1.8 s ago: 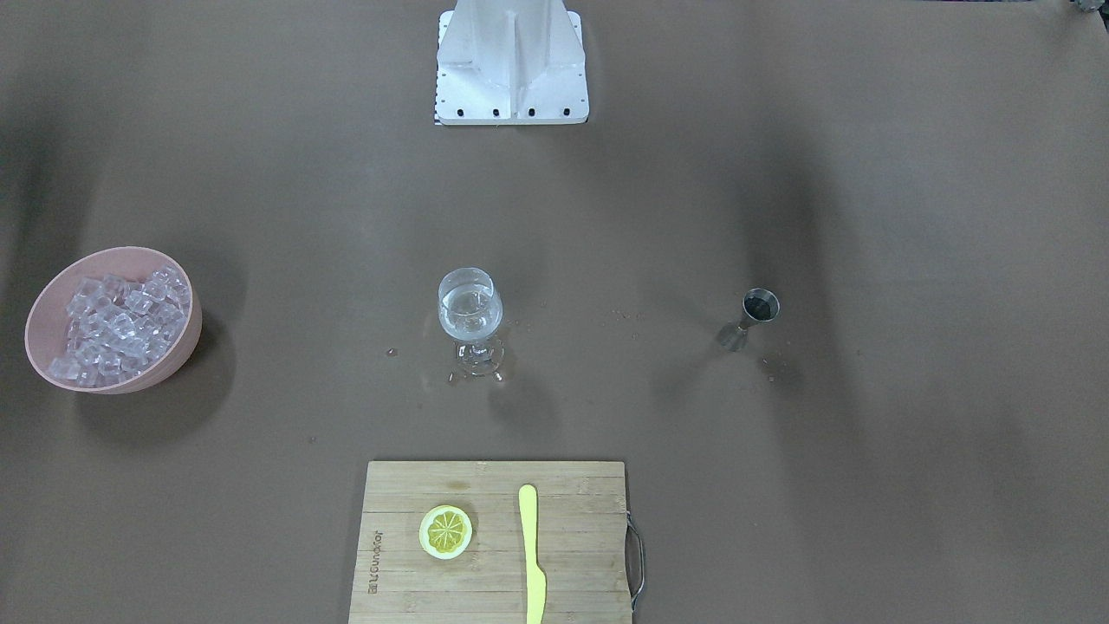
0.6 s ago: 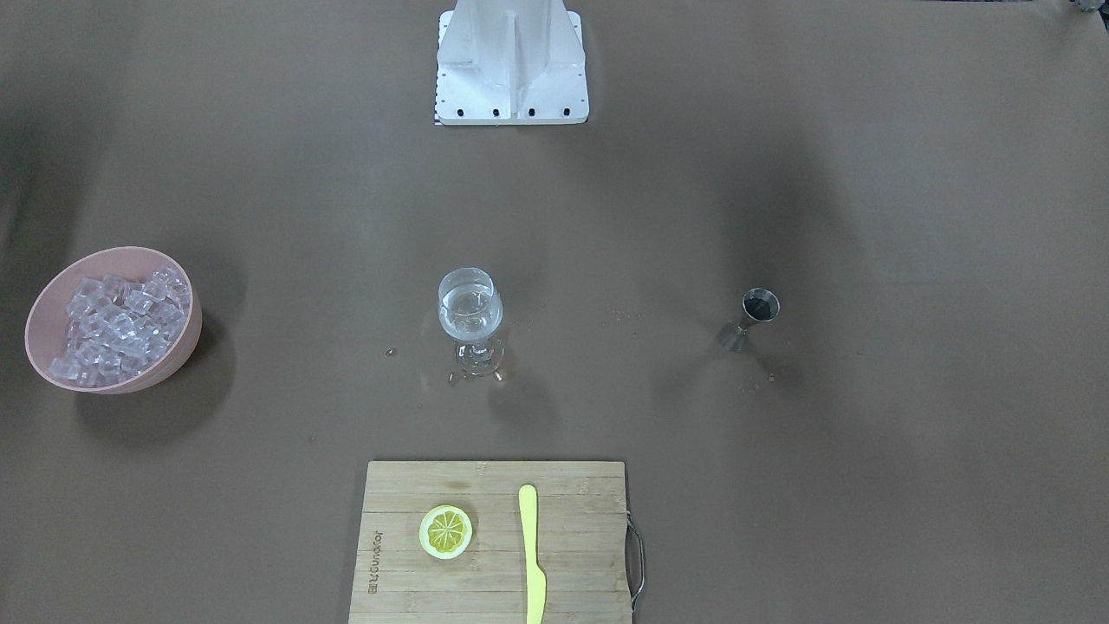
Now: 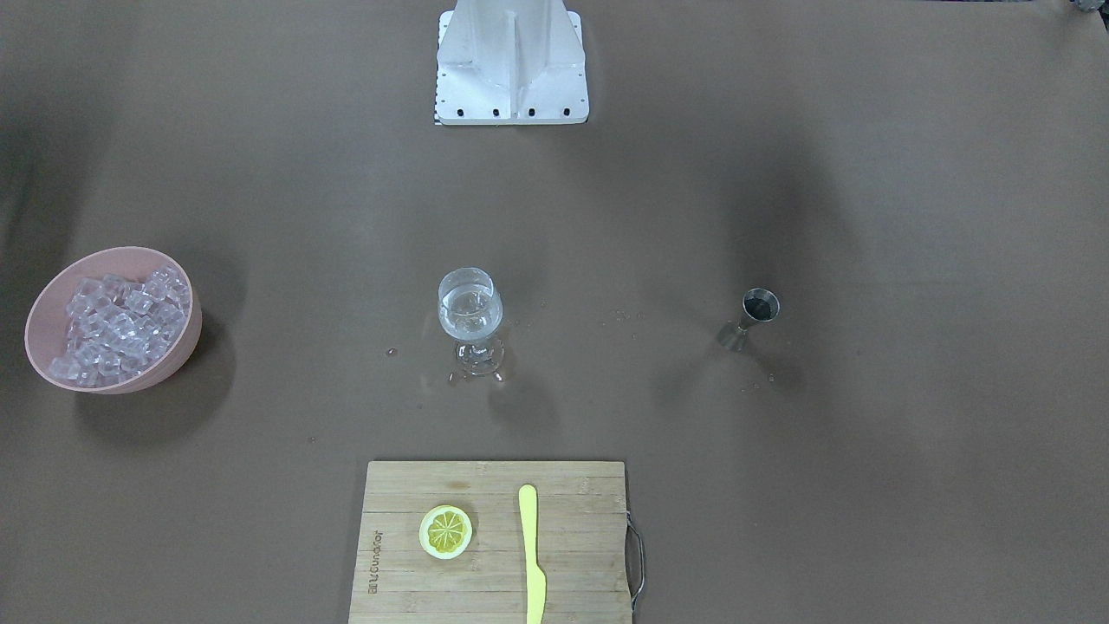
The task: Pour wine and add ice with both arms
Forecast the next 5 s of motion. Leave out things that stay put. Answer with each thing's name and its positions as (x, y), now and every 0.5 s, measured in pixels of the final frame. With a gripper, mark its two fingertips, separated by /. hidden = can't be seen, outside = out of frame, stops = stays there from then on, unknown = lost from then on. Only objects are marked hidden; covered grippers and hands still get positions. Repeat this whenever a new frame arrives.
robot's left gripper: outside outside outside (1083, 282)/(1006, 255) (904, 278)/(835, 264) (843, 268)/(772, 267) (816, 288)/(751, 294) (815, 303)/(755, 314) (809, 312)/(752, 324) (801, 315)/(744, 327) (794, 314)/(737, 326)

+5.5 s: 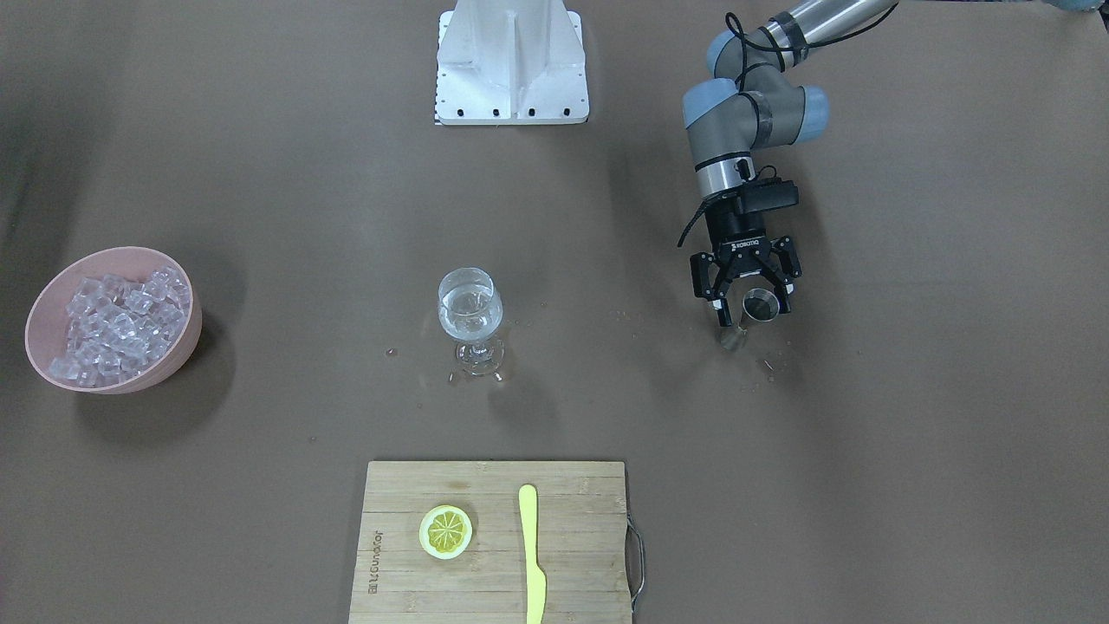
steel jigger: (749, 319) (749, 319) (750, 319) (753, 320) (752, 316) (743, 306) (711, 290) (653, 269) (614, 259) (579, 252) (545, 244)
robot's left gripper: (785, 315)/(730, 328) (770, 326)/(717, 339) (768, 330)/(720, 340) (769, 334)/(734, 340) (763, 337)/(749, 340) (750, 331)/(737, 333) (727, 316)/(712, 317) (656, 295)/(641, 290) (603, 262)/(591, 254) (574, 258)/(564, 249) (545, 270)/(534, 260)

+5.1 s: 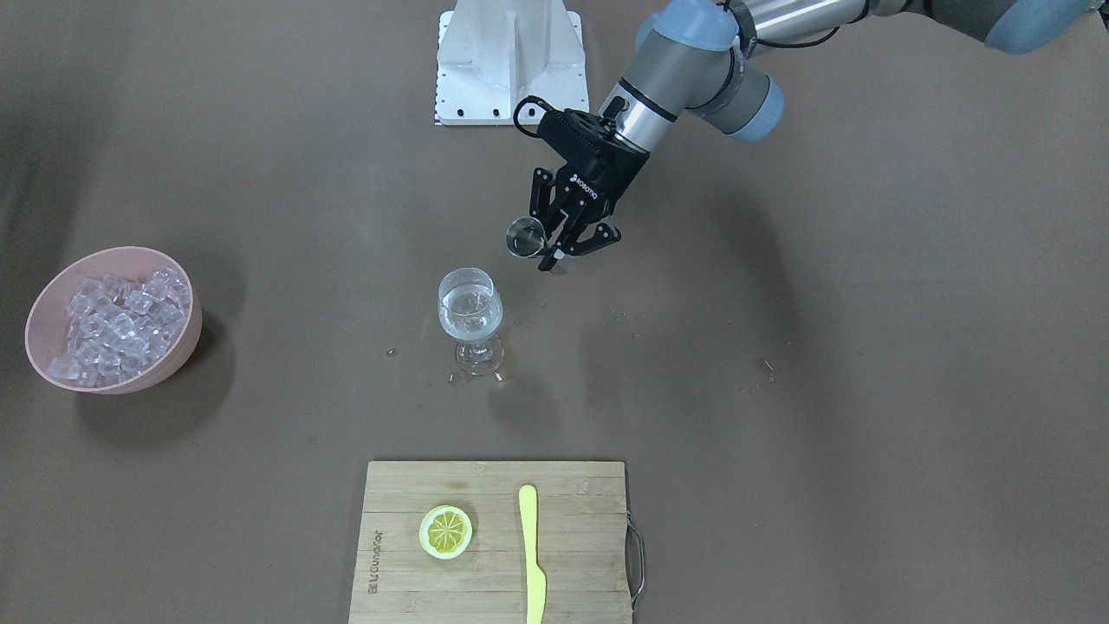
steel jigger: (537, 243) (525, 232) (521, 234) (519, 237) (516, 241) (511, 247) (506, 253) (509, 254) (513, 255) stops
robot's left gripper: (542, 271)/(532, 261) (534, 258)/(523, 248) (537, 255)/(526, 246) (538, 257)/(527, 248) (528, 264)/(517, 255) (521, 271)/(510, 262) (520, 271)/(509, 263) (532, 275)/(521, 266) stops

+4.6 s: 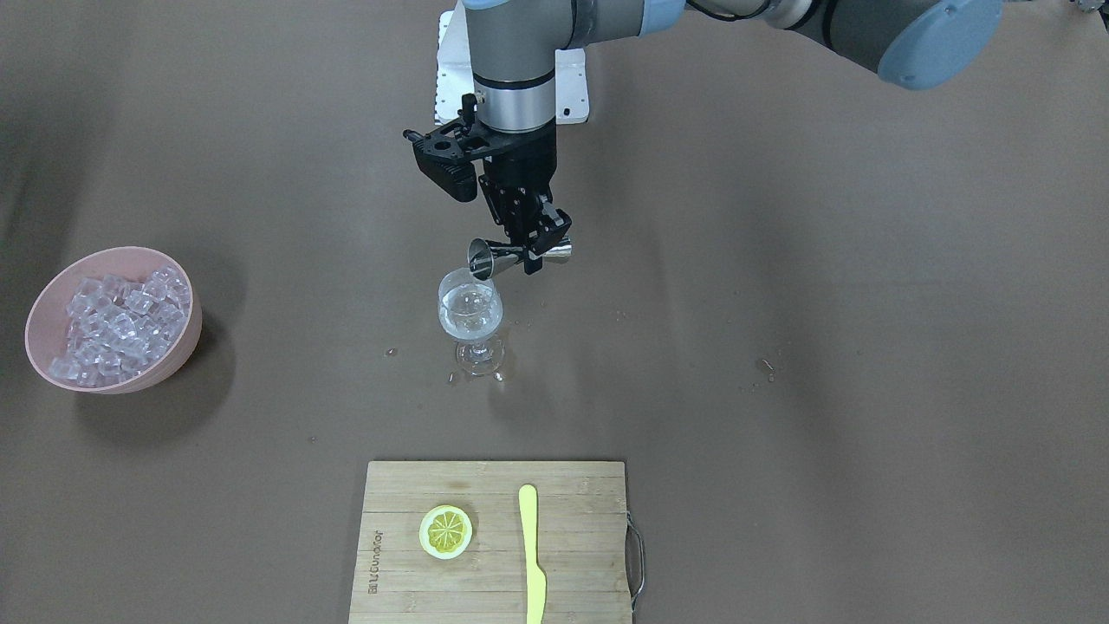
steel jigger: (516, 257) (518, 257) (519, 260) (522, 260) (527, 258) (525, 252) (519, 245) (515, 245) (513, 250) (520, 256) (575, 274)
robot's left gripper: (534, 273)/(524, 265) (534, 274)/(525, 265) (536, 277)/(527, 269) (545, 283)/(537, 275) (551, 278)/(542, 271) (544, 266)/(537, 259) (538, 261)/(531, 255) (535, 260)/(529, 254) (526, 259)/(519, 253) (535, 278)/(526, 270) (590, 312)/(578, 302)

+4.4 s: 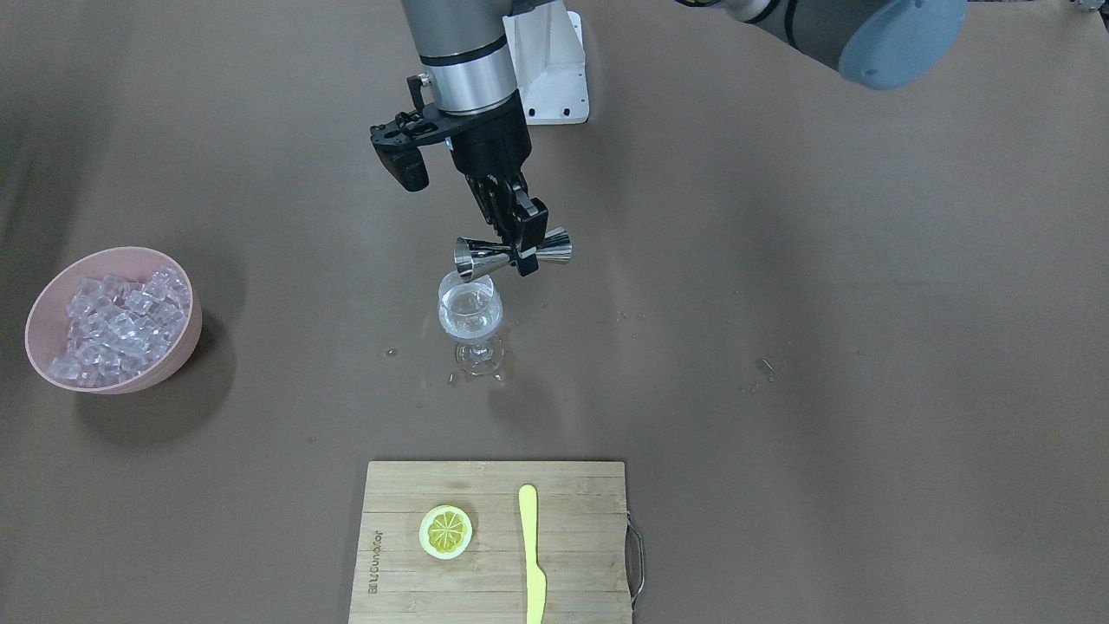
steel jigger: (511, 253) (566, 271) (620, 289) (684, 302) (756, 309) (797, 325) (833, 341) (854, 353) (848, 356) (842, 359) (836, 362)
robot's left gripper: (531, 274)/(522, 266) (578, 306)/(567, 297) (630, 322)/(616, 313) (689, 317)/(675, 308) (746, 332)/(730, 323) (793, 362)/(778, 355) (838, 371)/(823, 364) (844, 374)/(829, 369) (838, 376)/(824, 370) (845, 377)/(820, 367) (852, 376)/(811, 360)

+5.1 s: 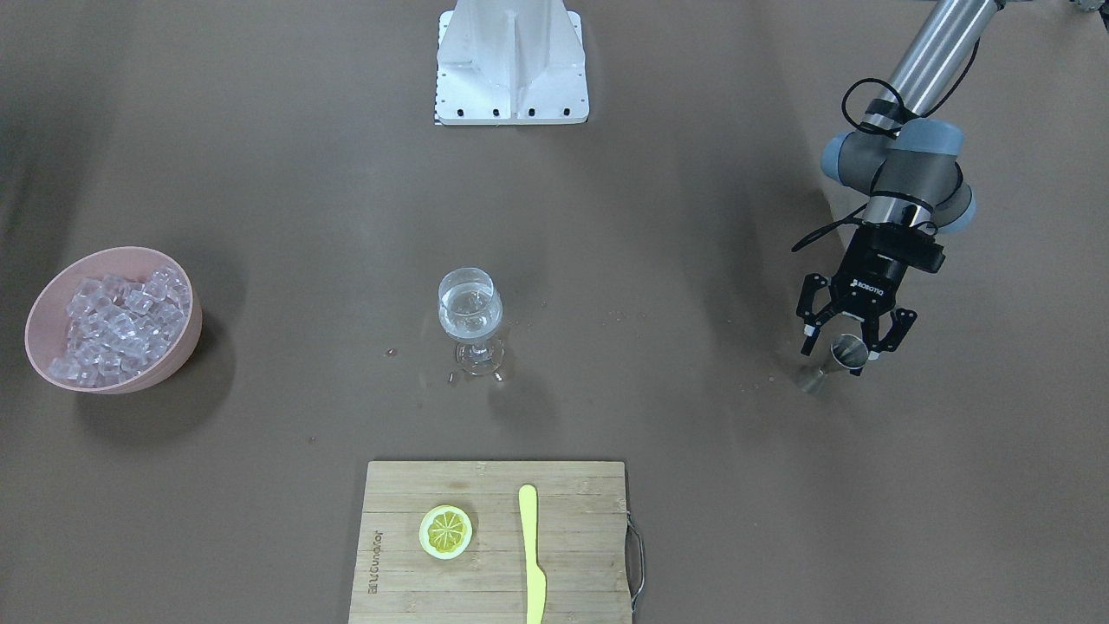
robot's left gripper: (851, 375)/(807, 357) (852, 371)/(793, 344) (878, 378)/(814, 350) (889, 377)/(823, 345) (931, 369)/(862, 332) (1085, 316)/(1004, 277) outside outside outside stops
robot's right gripper: outside outside outside outside outside outside outside outside outside outside (79, 285)/outside

